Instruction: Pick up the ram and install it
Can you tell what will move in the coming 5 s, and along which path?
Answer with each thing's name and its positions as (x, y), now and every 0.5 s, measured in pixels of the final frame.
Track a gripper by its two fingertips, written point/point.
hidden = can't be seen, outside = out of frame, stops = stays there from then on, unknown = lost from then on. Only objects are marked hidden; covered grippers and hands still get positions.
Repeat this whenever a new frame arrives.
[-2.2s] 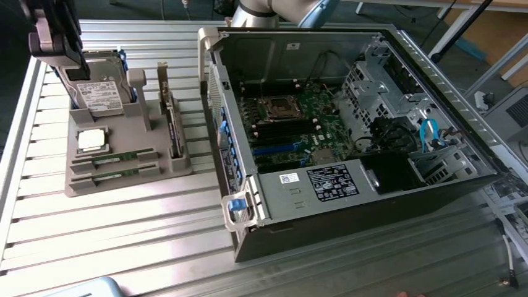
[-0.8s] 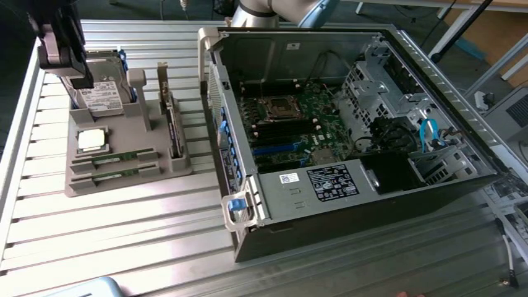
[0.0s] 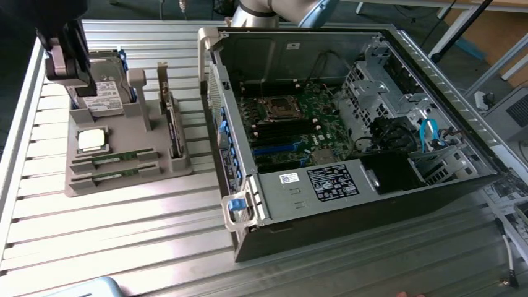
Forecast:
gripper: (87, 90)/(87, 90) (90, 96)/(90, 96) (91, 98)/(91, 98) (91, 98)/(91, 99) (92, 101)/(92, 101) (93, 103)/(93, 104) (93, 104)/(93, 104) (94, 105)/(94, 105) (94, 105)/(94, 106) (95, 107)/(95, 108) (96, 110)/(96, 110)

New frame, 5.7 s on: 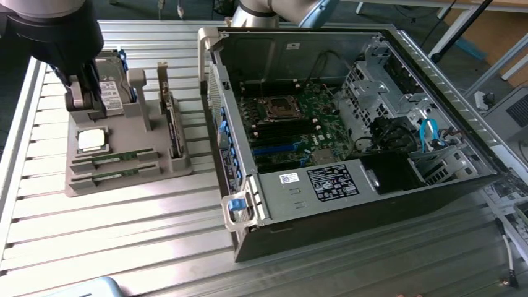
gripper: (97, 113)/(97, 113) (98, 115)/(98, 116) (99, 118)/(99, 118) (100, 120)/(100, 120) (101, 123)/(102, 123) (103, 125)/(103, 126) (104, 128)/(104, 128) (105, 130)/(105, 131) (106, 133)/(106, 133) stops

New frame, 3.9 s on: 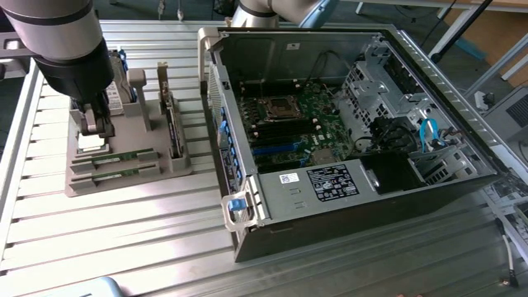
gripper: (106, 133)/(106, 133) (107, 135)/(107, 135) (107, 137)/(107, 137) (107, 137)/(107, 137) (107, 136)/(108, 138) (107, 132)/(108, 142) (107, 132)/(108, 142) (107, 133)/(108, 143) (107, 135)/(108, 145) (107, 137)/(108, 147) (107, 139)/(107, 150)

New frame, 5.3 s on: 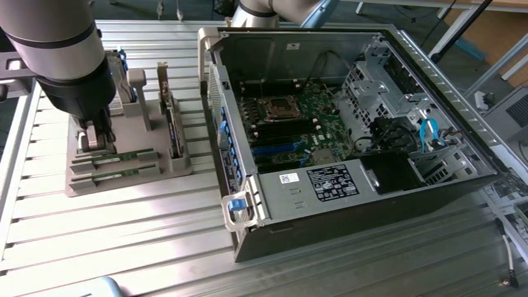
gripper: (107, 141)/(107, 151) (106, 143)/(107, 153) (106, 144)/(107, 155) (106, 144)/(107, 155) (106, 146)/(107, 156) (106, 148)/(107, 159) (106, 149)/(107, 160) (106, 150)/(107, 161) (107, 153)/(108, 163) stops

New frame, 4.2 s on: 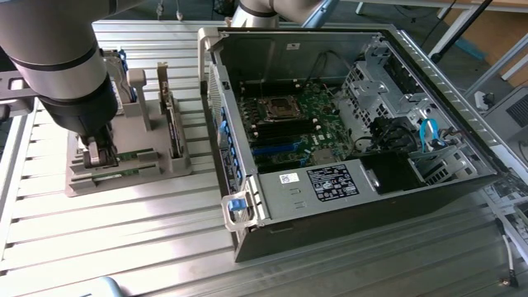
gripper: (108, 153)/(109, 164) (108, 155)/(109, 166) (109, 156)/(110, 166) (109, 156)/(110, 166) (114, 155)/(115, 166) (120, 154)/(121, 165) (121, 154)/(122, 165) (121, 154)/(122, 165) (121, 155)/(122, 166) stops

